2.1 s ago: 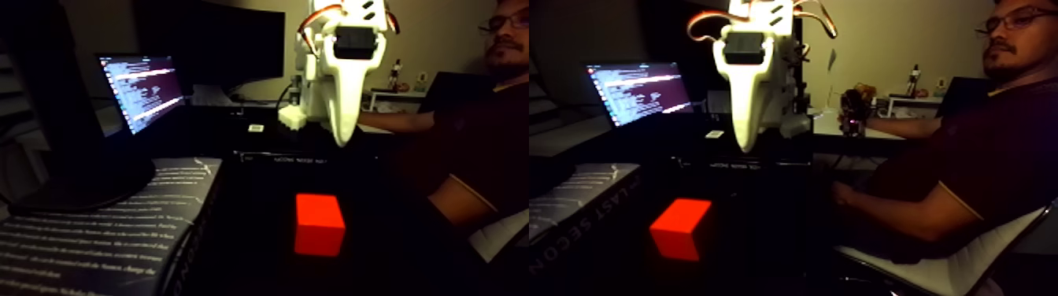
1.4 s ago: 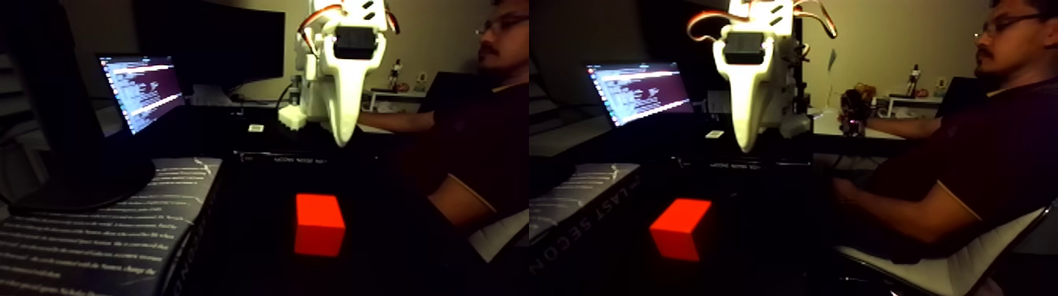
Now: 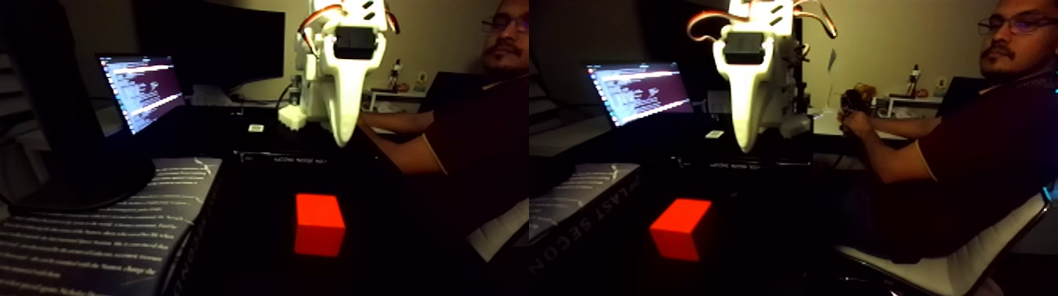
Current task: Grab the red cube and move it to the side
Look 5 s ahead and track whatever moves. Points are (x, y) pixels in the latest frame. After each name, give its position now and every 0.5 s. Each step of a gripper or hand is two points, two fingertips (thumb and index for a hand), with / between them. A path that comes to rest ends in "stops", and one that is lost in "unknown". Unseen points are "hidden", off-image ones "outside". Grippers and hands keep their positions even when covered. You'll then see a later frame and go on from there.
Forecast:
white robot gripper: (341, 146)/(342, 139) (341, 149)/(343, 143) (341, 134)/(347, 129) (342, 110)/(350, 107) (336, 117)/(352, 117) (316, 156)/(359, 166) (301, 153)/(365, 164) (293, 166)/(352, 177) (295, 183)/(359, 198) (292, 196)/(370, 214) (285, 206)/(368, 227)
hand on the left: (850, 111)/(840, 114) (851, 107)/(840, 111) (853, 97)/(841, 102) (856, 85)/(842, 90) (853, 74)/(840, 79) stops
hand on the right: (870, 119)/(858, 124) (871, 118)/(859, 123) (870, 110)/(860, 110) (869, 98)/(859, 93) (864, 96)/(854, 93) (863, 104)/(853, 106) (861, 105)/(851, 107) (861, 109)/(851, 113) stops

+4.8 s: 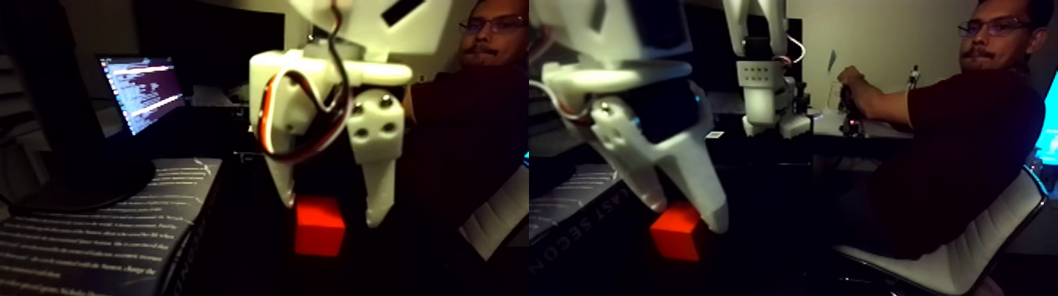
red cube: (319, 225) (319, 225) (319, 225) (307, 227) (309, 185) (325, 114) (341, 43) (197, 3) (173, 37) (163, 115) (165, 150)
white robot gripper: (288, 203)/(372, 227) (281, 210)/(361, 229) (277, 217)/(357, 236) (275, 223)/(340, 236) (282, 185)/(339, 194) (295, 118)/(356, 129) (307, 51)/(374, 64) (182, 5)/(227, 17) (182, 43)/(177, 44) (165, 131)/(169, 120) (166, 168)/(171, 155)
hand on the right: (861, 112)/(851, 117) (861, 112)/(851, 117) (861, 112)/(851, 117) (861, 112)/(851, 117) (862, 106)/(853, 108) (864, 94)/(854, 93) (866, 83)/(856, 78) (870, 84)/(860, 81) (870, 92)/(860, 91) (870, 104)/(860, 106) (870, 108)/(860, 111)

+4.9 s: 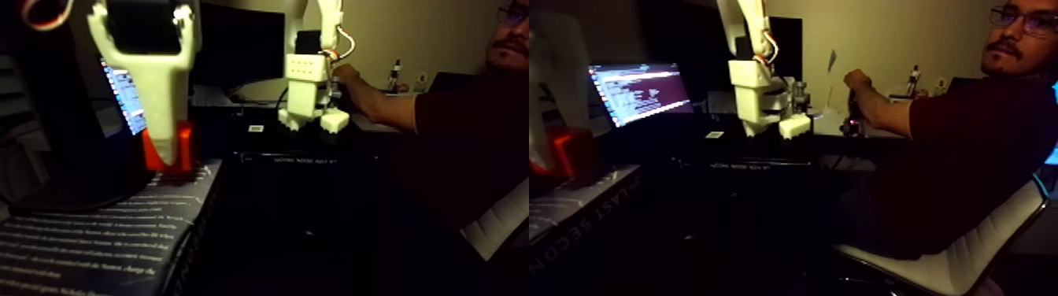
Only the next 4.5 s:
red cube: (167, 147) (159, 162) (159, 165) (153, 171) stops
white robot gripper: (169, 165)/(172, 152) (155, 179)/(165, 165) (154, 185)/(165, 167) (208, 137)/(196, 122) (258, 101)/(228, 90) (290, 117)/(271, 107) (322, 133)/(313, 125) (347, 146)/(347, 139) stops
hand on the left: (860, 71)/(846, 78) (860, 71)/(846, 78) (860, 71)/(846, 78) (857, 71)/(844, 79) (855, 74)/(841, 82) (854, 87)/(841, 94) (853, 100)/(841, 106) (849, 112)/(838, 117) (831, 117)/(818, 122) (812, 121)/(799, 128)
hand on the right: (870, 107)/(860, 111) (870, 109)/(860, 112) (870, 109)/(860, 112) (870, 98)/(860, 98) (870, 91)/(860, 88) (871, 101)/(860, 100) (872, 110)/(861, 111) (873, 117)/(861, 121) outside outside

